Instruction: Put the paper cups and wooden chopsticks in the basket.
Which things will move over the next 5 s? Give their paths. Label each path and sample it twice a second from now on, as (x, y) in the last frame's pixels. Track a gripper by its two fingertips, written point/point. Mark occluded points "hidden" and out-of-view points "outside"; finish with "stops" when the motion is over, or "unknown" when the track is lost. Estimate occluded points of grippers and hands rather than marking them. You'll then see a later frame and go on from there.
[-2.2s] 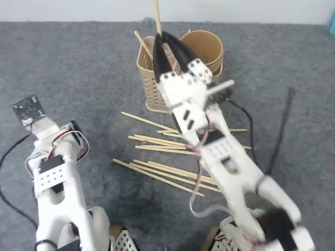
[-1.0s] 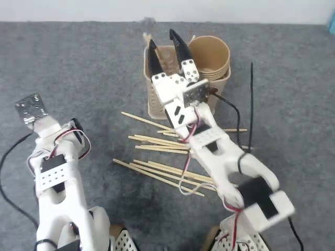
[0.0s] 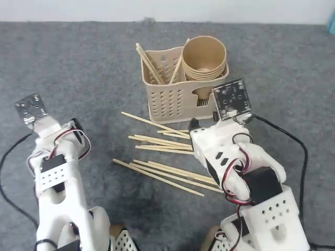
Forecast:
wooden chopstick: (163, 127) (163, 127) (163, 127) (161, 131) (159, 134) stops
wooden chopstick: (185, 149) (185, 149) (185, 149) (185, 149) (185, 149) (184, 151) (183, 154) (183, 156) (184, 153) (181, 156) (183, 160)
wooden chopstick: (181, 152) (181, 152) (181, 152) (181, 152) (181, 152) (179, 154) (178, 156) (178, 159) (179, 159) (179, 159) (181, 162)
right gripper: (194, 119)/(216, 112) (193, 133)/(211, 125) (193, 147)/(206, 138) (193, 148)/(205, 140) (193, 149)/(205, 142) (185, 153)/(196, 145) (177, 158)/(188, 148) (169, 161)/(180, 150) (164, 158)/(173, 147) (161, 157)/(170, 146) (161, 161)/(166, 154)

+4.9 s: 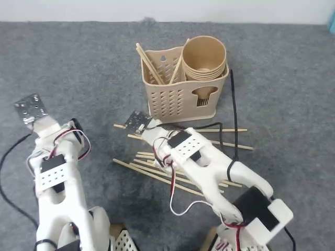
beige perforated basket: (184, 85) (184, 85) (184, 85) (184, 85) (184, 85) (184, 85) (184, 85) (184, 85) (184, 85) (187, 83) (191, 75)
stack of brown paper cups: (204, 62) (204, 62) (204, 62) (204, 62) (204, 62) (204, 62) (204, 62) (203, 62) (204, 61) (208, 61) (214, 54)
wooden chopstick: (155, 71) (155, 71) (155, 71) (155, 71) (155, 71) (155, 71) (155, 71) (155, 71) (156, 71) (158, 68) (162, 56)
wooden chopstick: (183, 159) (185, 163) (179, 150) (167, 102) (161, 56) (158, 50) (159, 65) (157, 69) (157, 69) (159, 66) (164, 54)
right gripper: (161, 162)/(167, 154) (160, 158)/(164, 153) (154, 140)/(158, 136) (155, 89)/(160, 87) (159, 43)/(166, 42) (158, 37)/(172, 33) (164, 54)/(191, 46) (154, 73)/(183, 66) (142, 81)/(168, 74) (143, 71)/(169, 66) (146, 54)/(172, 51)

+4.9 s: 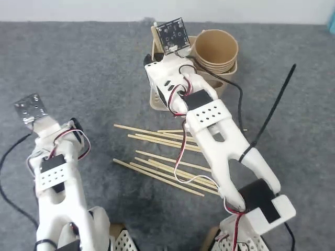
beige perforated basket: (192, 75) (187, 74) (179, 79) (175, 82) stops
stack of brown paper cups: (215, 55) (209, 50) (199, 55) (195, 57) stops
wooden chopstick: (163, 56) (157, 56) (151, 66) (148, 70) stops
wooden chopstick: (165, 54) (159, 54) (152, 63) (149, 67) stops
wooden chopstick: (176, 179) (176, 179) (176, 179) (176, 179) (176, 179) (175, 179) (171, 179) (168, 177) (168, 179) (168, 180) (160, 168)
left gripper: (66, 125)/(74, 119) (66, 125)/(74, 119) (67, 125)/(75, 119) (67, 125)/(75, 119) (62, 134)/(70, 128) (59, 140)/(67, 134) stops
right gripper: (148, 55)/(173, 53) (142, 48)/(167, 44) (144, 39)/(173, 36) (168, 90)/(195, 79) (162, 149)/(181, 134) (159, 183)/(171, 169) (159, 181)/(166, 172) (160, 177)/(165, 172) (162, 178)/(166, 174) (163, 179)/(167, 175) (159, 170)/(163, 167)

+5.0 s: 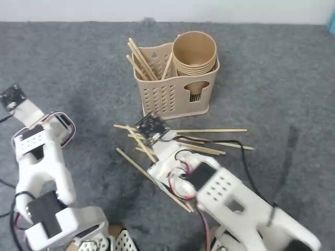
wooden chopstick: (154, 180) (154, 180) (154, 180) (154, 180) (154, 180) (154, 180) (154, 180) (148, 184) (133, 194) (114, 164) (93, 125)
wooden chopstick: (160, 168) (162, 94) (174, 36) (161, 52) (155, 59) (151, 65) (149, 67) stops
left gripper: (59, 139)/(67, 133) (59, 139)/(67, 133) (59, 139)/(67, 133) (59, 139)/(67, 133) (63, 141)/(75, 134) (68, 144)/(86, 136) (87, 147)/(107, 142) (107, 151)/(123, 148) (117, 153)/(123, 152) (98, 122)/(102, 120) (71, 82)/(77, 79)
right gripper: (159, 170)/(163, 167) (158, 93)/(166, 92) (169, 35)/(178, 33) (152, 39)/(165, 33) (174, 81)/(190, 75) (205, 132)/(224, 128) (217, 155)/(236, 152) (217, 158)/(234, 155) stops

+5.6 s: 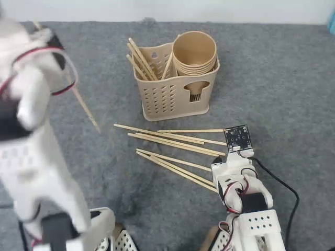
wooden chopstick: (181, 162) (181, 162) (181, 162) (181, 162) (181, 162) (181, 162) (181, 162) (181, 162) (181, 162) (178, 159) (175, 154)
wooden chopstick: (68, 77) (68, 13) (144, 22) (150, 34) (149, 50) (147, 65) (147, 68) stops
left gripper: (40, 33)/(46, 29) (42, 0)/(50, 0) (127, 0)/(133, 0) (135, 0)/(141, 0) (101, 44)/(118, 39) (67, 88)/(95, 77) (70, 126)/(94, 117) (71, 133)/(94, 125) (65, 136)/(88, 127) stops
right gripper: (217, 158)/(234, 155) (217, 158)/(234, 155) (217, 158)/(234, 155) (217, 158)/(234, 155) (217, 158)/(234, 155) (217, 158)/(234, 155) (219, 160)/(236, 154) (206, 169)/(221, 156) (184, 166)/(196, 148) (177, 161)/(186, 146) (174, 156)/(180, 147)

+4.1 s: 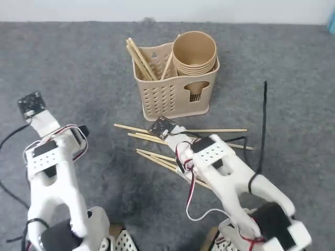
wooden chopstick: (159, 134) (159, 134) (159, 133) (159, 133) (159, 133) (159, 133) (159, 133) (160, 132) (162, 129) stops
wooden chopstick: (181, 162) (178, 158) (174, 153) (177, 158) (183, 167) (185, 166) (184, 166) (182, 169) stops
wooden chopstick: (173, 145) (170, 145) (167, 144) (173, 152) (185, 166) (186, 161) (186, 158) (183, 149) (177, 125) (174, 78) (168, 45)
wooden chopstick: (180, 144) (177, 146) (174, 148) (179, 158) (191, 173) (191, 173) (190, 174) (188, 178) (185, 183) stops
right gripper: (180, 164)/(191, 145) (177, 160)/(185, 146) (174, 155)/(179, 147) (180, 162)/(185, 156) (193, 176)/(198, 170) (190, 172)/(196, 164) (186, 168)/(194, 157) (180, 155)/(189, 145) (174, 130)/(180, 126) (169, 81)/(177, 79) (164, 41)/(172, 40)

